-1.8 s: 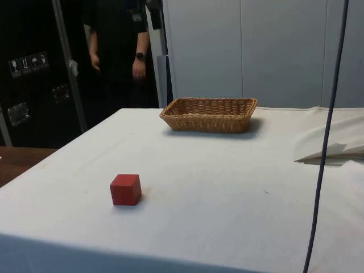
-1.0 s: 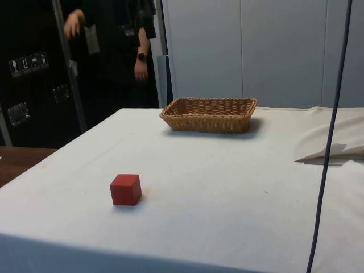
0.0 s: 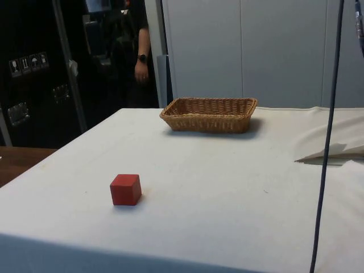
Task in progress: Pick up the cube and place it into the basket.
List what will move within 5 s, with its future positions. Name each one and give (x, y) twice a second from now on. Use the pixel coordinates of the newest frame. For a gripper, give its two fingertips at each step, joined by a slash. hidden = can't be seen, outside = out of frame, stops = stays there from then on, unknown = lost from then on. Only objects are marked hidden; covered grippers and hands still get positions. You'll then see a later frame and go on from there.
red cube: (126, 189) (126, 189) (126, 189) (126, 189) (126, 189) (126, 189) (126, 189) (126, 189) (126, 189) (126, 189) (125, 181)
black two-finger gripper: (108, 77)/(130, 62) (109, 98)/(131, 81) (110, 118)/(132, 100) (110, 139)/(134, 119) (111, 153)/(132, 133) (112, 168)/(130, 147) (113, 181)/(129, 160) (116, 188)/(132, 167) (120, 195)/(135, 174) (124, 198)/(135, 180) (124, 190)/(132, 174)

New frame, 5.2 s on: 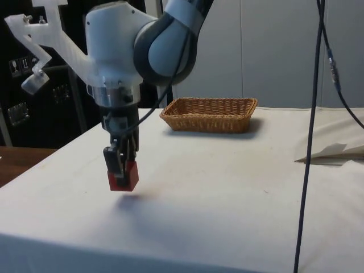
red cube: (123, 176) (124, 154) (128, 135) (134, 120) (141, 109) (149, 97) (158, 88) (170, 84) (181, 85) (193, 89) (200, 95)
black two-finger gripper: (122, 185)/(130, 169) (123, 163)/(131, 148) (126, 144)/(135, 130) (133, 128)/(140, 116) (140, 116)/(147, 104) (148, 104)/(155, 93) (158, 94)/(164, 84) (169, 90)/(175, 80) (181, 91)/(185, 81) (192, 94)/(196, 85) (199, 100)/(203, 91)

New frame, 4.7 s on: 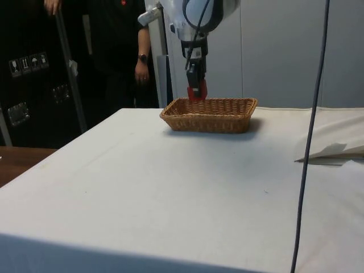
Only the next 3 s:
red cube: (197, 90) (201, 98) (205, 105) (207, 109) stops
black two-finger gripper: (197, 96)/(200, 87) (201, 102)/(204, 94) (205, 109)/(208, 101) (206, 113)/(210, 104) (206, 114)/(211, 105) (202, 107)/(210, 97) (198, 91)/(206, 84)

